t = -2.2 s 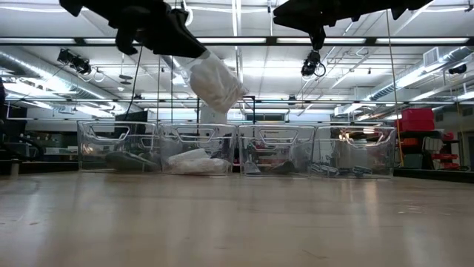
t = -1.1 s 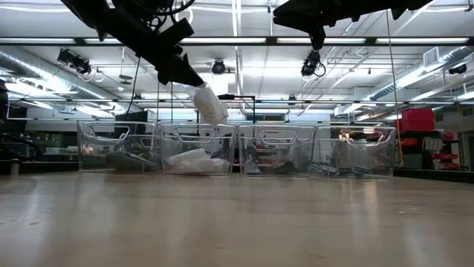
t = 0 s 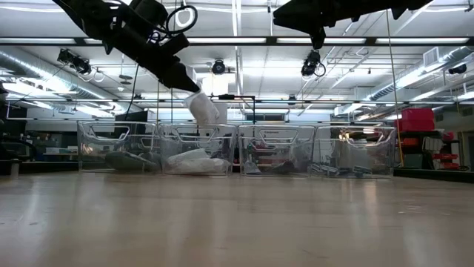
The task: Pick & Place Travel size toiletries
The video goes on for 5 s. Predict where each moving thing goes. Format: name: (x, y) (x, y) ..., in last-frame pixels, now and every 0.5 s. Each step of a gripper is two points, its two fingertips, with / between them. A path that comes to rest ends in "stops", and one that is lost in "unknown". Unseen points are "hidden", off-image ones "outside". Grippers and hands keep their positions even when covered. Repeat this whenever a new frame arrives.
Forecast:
white toiletry in clear plastic bag: (202, 111) (200, 113) (186, 148) (179, 143) stops
robot's left gripper: (200, 91)/(200, 91) (199, 91)/(200, 91) (196, 92)/(200, 95) (196, 89)/(201, 91) (184, 93)/(190, 92) (171, 109)/(173, 109) (176, 124)/(177, 124) (174, 123)/(182, 120) (169, 126)/(185, 119) (170, 114)/(184, 109) (168, 127)/(183, 126)

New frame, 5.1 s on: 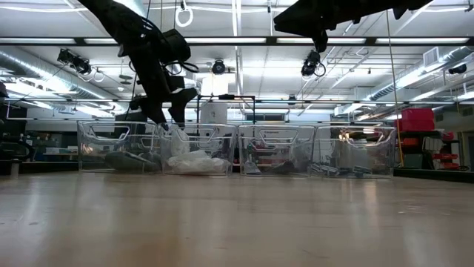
white toiletry in clear plastic bag: (179, 143) (179, 143) (179, 143) (182, 142) (193, 138) (210, 139) (221, 147) stops
robot's left gripper: (168, 129)/(184, 128) (171, 130)/(182, 129) (173, 130)/(180, 129) (177, 130)/(178, 130) (193, 122)/(193, 122) (206, 113)/(210, 110) (204, 114)/(213, 108) (203, 93)/(206, 90) (204, 73)/(204, 73) (212, 59)/(212, 59) (206, 72)/(206, 72)

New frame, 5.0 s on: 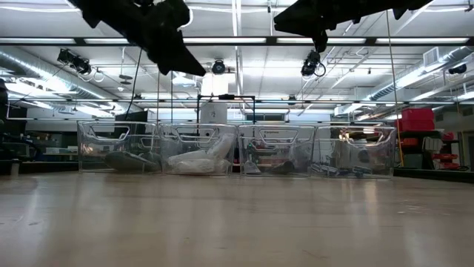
robot's left gripper: (206, 72)/(206, 72) (181, 78)/(181, 78) (155, 107)/(155, 107) (147, 107)/(147, 107) (130, 81)/(130, 81) (119, 69)/(119, 69) (116, 56)/(115, 55) stops
robot's right gripper: (274, 22)/(275, 28) (274, 22)/(275, 28) (274, 22)/(275, 28) (274, 22)/(275, 28) (274, 22)/(275, 28) (274, 22)/(275, 28) (274, 22)/(275, 28) (274, 22)/(275, 28) (274, 22)/(275, 28) (274, 22)/(275, 28) (273, 10)/(274, 16)

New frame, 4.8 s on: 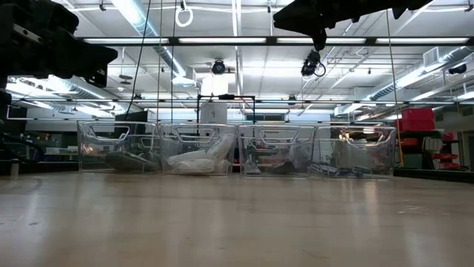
robot's right gripper: (274, 20)/(274, 26) (297, 3)/(295, 8) (344, 23)/(339, 28) (368, 27)/(361, 33) (382, 48)/(374, 52) (380, 69)/(374, 72) (376, 75)/(370, 77) stops

